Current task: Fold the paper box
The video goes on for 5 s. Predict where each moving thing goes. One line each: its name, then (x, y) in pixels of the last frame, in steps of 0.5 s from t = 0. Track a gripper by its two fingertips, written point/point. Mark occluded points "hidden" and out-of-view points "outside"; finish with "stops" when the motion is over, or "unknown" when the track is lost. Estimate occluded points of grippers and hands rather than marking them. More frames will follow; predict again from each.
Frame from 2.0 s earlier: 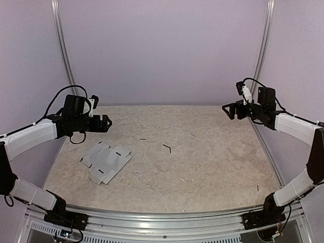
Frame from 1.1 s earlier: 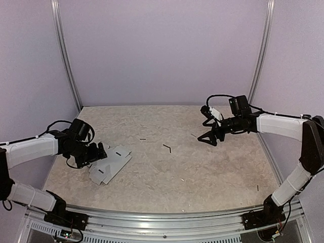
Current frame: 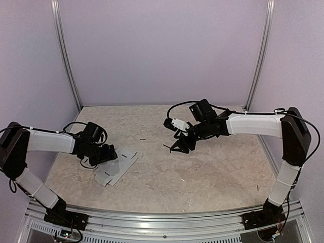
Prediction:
flat white cardboard box blank: (111, 162) (153, 162) (154, 163) stops
robot's left gripper: (102, 161)/(117, 156) (143, 159)/(157, 158) (124, 146)/(139, 142) (122, 169)/(134, 161) (134, 168)/(144, 157) (138, 163)/(146, 152) (129, 165)/(138, 154) (132, 174)/(141, 169) (140, 173)/(146, 170) (144, 174)/(149, 172) (146, 176)/(149, 174)
robot's right gripper: (171, 149)/(175, 137) (180, 143)/(185, 132) (177, 154)/(180, 141) (169, 174)/(168, 157) (167, 178)/(166, 163) (166, 179)/(166, 164) (155, 182)/(150, 165) (167, 166)/(165, 153) (167, 155)/(168, 149) (168, 161)/(169, 157) (168, 161)/(169, 156)

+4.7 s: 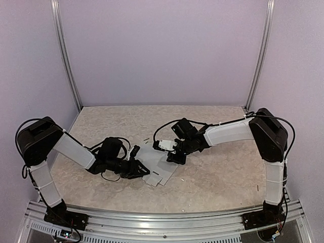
flat white cardboard box blank: (156, 162) (157, 163) (157, 164) (144, 135) (138, 119) (154, 154) (152, 157) (152, 157) (157, 159) (161, 160) (162, 161)
robot's left gripper: (146, 174)/(149, 172) (147, 178)/(150, 176) (147, 179)/(148, 179) (141, 146)/(141, 146) (139, 139)/(139, 139) (132, 157)/(138, 172) (107, 142)/(121, 144) (122, 152)/(132, 149) (132, 152)/(133, 152) (132, 152)/(139, 150) (137, 154)/(141, 152)
robot's right gripper: (168, 161)/(169, 156) (168, 161)/(169, 156) (168, 161)/(169, 156) (179, 124)/(182, 114) (206, 127)/(211, 120) (215, 121)/(221, 115) (188, 131)/(192, 125) (172, 145)/(175, 139) (174, 149)/(177, 142) (179, 144)/(181, 136) (180, 149)/(182, 141)

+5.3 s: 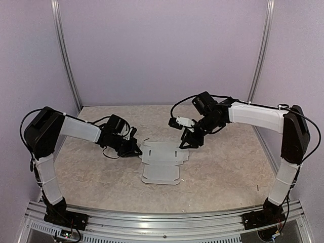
flat white cardboard box blank: (163, 162) (170, 169) (170, 169) (170, 168) (167, 168) (165, 167) (164, 168) (164, 170) (165, 171) (167, 172) (168, 174)
robot's left gripper: (141, 154)/(142, 154) (152, 156)/(152, 156) (148, 155)/(149, 155) (147, 154)/(148, 154) (136, 155)/(144, 158) (117, 155)/(125, 155) (120, 157)/(128, 158) (121, 161)/(128, 161) (131, 162)/(138, 163) (135, 162)/(142, 165) (137, 164)/(144, 169)
robot's right gripper: (181, 148)/(182, 139) (179, 150)/(180, 140) (179, 152)/(179, 147) (177, 148)/(177, 147) (172, 148)/(172, 148) (168, 138)/(168, 137) (166, 149)/(166, 148) (168, 153)/(168, 153) (168, 155)/(168, 154) (169, 158)/(169, 157) (171, 161)/(171, 161)

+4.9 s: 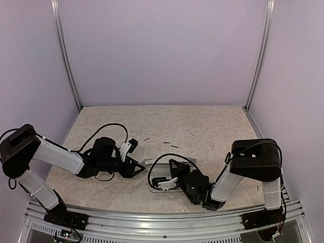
flat white cardboard box blank: (168, 174) (168, 174) (161, 177) (160, 181) (161, 183) (161, 183) (162, 183) (162, 184) (162, 183) (163, 184) (165, 184)
robot's left gripper: (138, 163)/(144, 168) (138, 163)/(144, 167) (133, 154)/(140, 158) (123, 155)/(132, 155) (132, 168)/(141, 167) (137, 175)/(147, 174) (141, 176)/(150, 175) (142, 178)/(150, 177) (147, 178)/(154, 178) (151, 182)/(158, 182) (153, 183)/(160, 183)
robot's right gripper: (171, 161)/(171, 161) (169, 159)/(169, 159) (159, 152)/(159, 152) (168, 165)/(168, 164) (170, 171)/(173, 165) (170, 172)/(171, 170) (170, 172)/(171, 171) (171, 171)/(171, 171) (172, 170)/(172, 170) stops

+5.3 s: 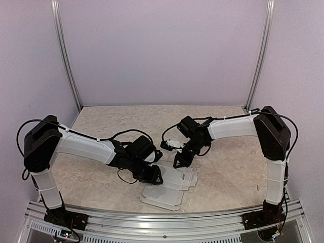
flat white cardboard box blank: (168, 183) (168, 183) (168, 182) (168, 178) (168, 181) (169, 185) (170, 188) (171, 190) (170, 190) (169, 191) (168, 192)
robot's left gripper: (156, 182)/(162, 183) (157, 181)/(163, 183) (160, 183)/(165, 185) (148, 140)/(156, 143) (142, 149)/(149, 153) (143, 149)/(149, 154) (149, 158)/(154, 164) (151, 159)/(155, 165) (148, 162)/(152, 168) (150, 163)/(154, 169) (155, 165)/(156, 169)
robot's right gripper: (175, 166)/(176, 165) (176, 166)/(176, 166) (176, 166)/(177, 165) (177, 160)/(177, 160) (174, 158)/(174, 158) (174, 165)/(174, 164) (173, 166)/(173, 166) (174, 168)/(174, 167) (174, 168)/(174, 168) stops

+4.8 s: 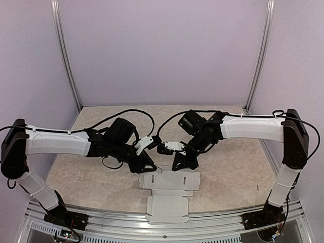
robot's left gripper: (153, 164)/(156, 169) (156, 167)/(157, 170) (157, 168)/(157, 170) (157, 165)/(158, 168) (159, 165)/(160, 169) (158, 164)/(160, 170) (159, 167)/(160, 169) (158, 164)/(158, 164) (158, 161)/(159, 166) (160, 163)/(160, 164) (158, 160)/(159, 164)
robot's right gripper: (173, 170)/(173, 170) (173, 172)/(173, 171) (173, 173)/(173, 173) (172, 173)/(172, 172) (172, 173)/(172, 173) (173, 173)/(172, 173) (173, 174)/(173, 173) (172, 168)/(172, 168) (173, 168)/(173, 167) (175, 168)/(174, 166) (177, 164)/(176, 164)

